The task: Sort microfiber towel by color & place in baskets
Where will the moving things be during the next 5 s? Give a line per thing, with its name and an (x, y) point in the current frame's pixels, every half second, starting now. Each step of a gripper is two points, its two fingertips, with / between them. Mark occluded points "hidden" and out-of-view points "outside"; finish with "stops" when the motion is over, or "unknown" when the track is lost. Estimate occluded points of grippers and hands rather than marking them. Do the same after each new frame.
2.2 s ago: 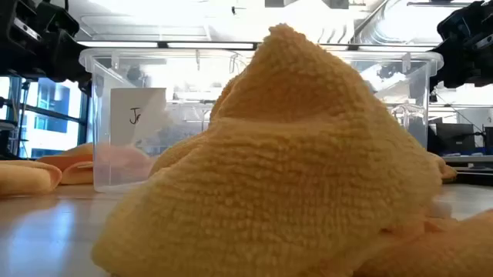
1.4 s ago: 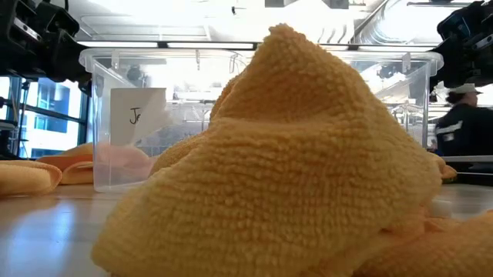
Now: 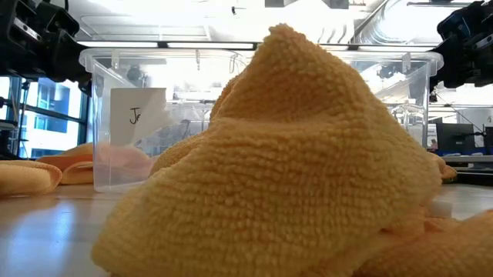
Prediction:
orange microfiber towel: (414, 166) (414, 166) (414, 166) (414, 166) (414, 166) (414, 166) (414, 166) (414, 166) (414, 166) (415, 163) (416, 155)
robot's right gripper: (392, 66)/(392, 66) (392, 66)/(392, 66) (392, 66)/(392, 66) (388, 67)/(388, 67) (383, 51)/(383, 51) (395, 42)/(395, 42) (403, 81)/(403, 81) (405, 120)/(405, 120) (397, 133)/(401, 134) (389, 146)/(389, 146) (392, 162)/(392, 161)

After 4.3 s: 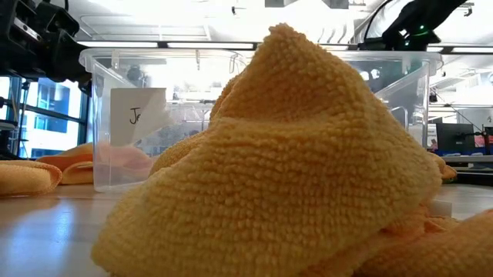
orange microfiber towel: (414, 166) (415, 159) (416, 151) (414, 123) (404, 82) (394, 40) (355, 15) (323, 37) (330, 67) hidden hidden
robot's right gripper: (391, 138)/(392, 138) (390, 160)/(390, 159) (401, 148)/(401, 148) (410, 70)/(410, 70) outside outside outside outside (336, 44)/(336, 44) (321, 82)/(321, 82) (321, 95)/(321, 95)

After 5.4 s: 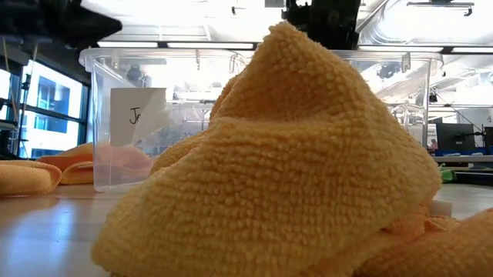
orange microfiber towel: (97, 164) (97, 164) (97, 164) (97, 164) (97, 164) (97, 164) (97, 164) (97, 164) (97, 164) (97, 163) (103, 152)
robot's left gripper: (122, 26)/(122, 26) (149, 12)/(149, 12) outside (183, 21)/(184, 18) (155, 64)/(161, 60) (110, 85)/(115, 84) (98, 109)/(99, 108) (96, 145)/(101, 144) (93, 153)/(100, 153) (88, 171)/(94, 172) (89, 147)/(89, 147)
robot's right gripper: (321, 96)/(321, 96) (324, 96)/(323, 98) (347, 79)/(343, 84) (367, 15)/(366, 17) (372, 11)/(372, 12) (369, 17)/(370, 18) (374, 50)/(375, 51) (364, 41)/(366, 42) (370, 30)/(371, 31) (366, 22)/(367, 24) (366, 22)/(367, 24)

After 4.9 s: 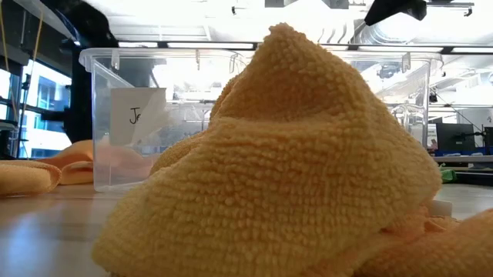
orange microfiber towel: (96, 162) (130, 110) (164, 57) (254, 18) (326, 46) (356, 79) (357, 103) (357, 110) stops
robot's left gripper: (88, 161)/(88, 161) (114, 75)/(114, 75) (160, 24)/(160, 24) outside outside (327, 73)/(327, 73) (329, 112)/(329, 112) (327, 97)/(332, 94) (294, 49)/(298, 43) (226, 27)/(228, 20) (173, 21)/(173, 13)
robot's right gripper: (366, 22)/(367, 24) (373, 29)/(373, 30) (389, 37)/(389, 37) (393, 29)/(393, 29) (394, 29)/(394, 29) (398, 26)/(398, 26) (403, 22)/(403, 22) (404, 23)/(404, 23) (403, 24)/(403, 24) (382, 20)/(382, 20) (298, 34)/(298, 34)

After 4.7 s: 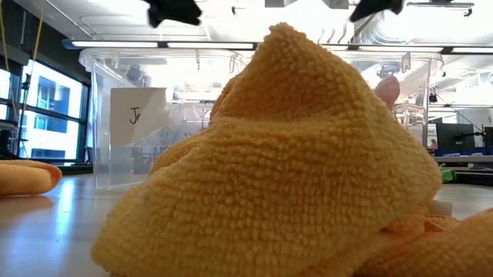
green microfiber towel: hidden hidden hidden hidden hidden hidden hidden (248, 48) (216, 16) (204, 56) (192, 96)
robot's left gripper: (199, 22)/(200, 15) (166, 23)/(166, 16) (161, 31)/(160, 25) (162, 35)/(162, 29) (162, 36)/(162, 29) (162, 35)/(162, 29) (162, 35)/(162, 29) (162, 36)/(162, 30) (151, 29)/(151, 23) (144, 19)/(143, 12) (142, 18)/(140, 11)
robot's right gripper: (349, 21)/(349, 21) (285, 54)/(285, 54) (276, 86)/(281, 89) (251, 113)/(260, 117) (242, 131)/(251, 134) (249, 145)/(253, 146) (255, 99)/(255, 99) (255, 3)/(255, 3) outside (209, 0)/(209, 0) (197, 57)/(197, 57)

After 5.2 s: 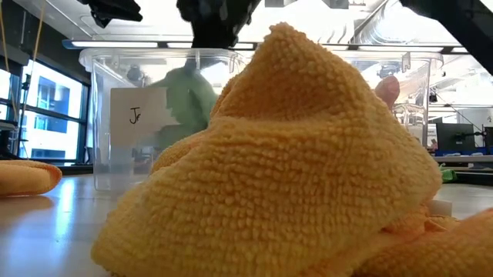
green microfiber towel: (187, 112) (182, 130) (179, 145) stops
orange microfiber towel: (20, 178) (20, 178) (20, 178) (20, 178) (20, 178) (20, 178) (20, 178) (20, 178) (18, 176) (8, 165) (18, 91)
robot's left gripper: (142, 18)/(140, 11) (136, 20)/(132, 13) (135, 7)/outside outside outside outside outside outside outside outside outside
robot's right gripper: (187, 74)/(187, 74) (181, 84)/(185, 88) (223, 51)/(227, 57) outside outside outside outside outside outside outside outside

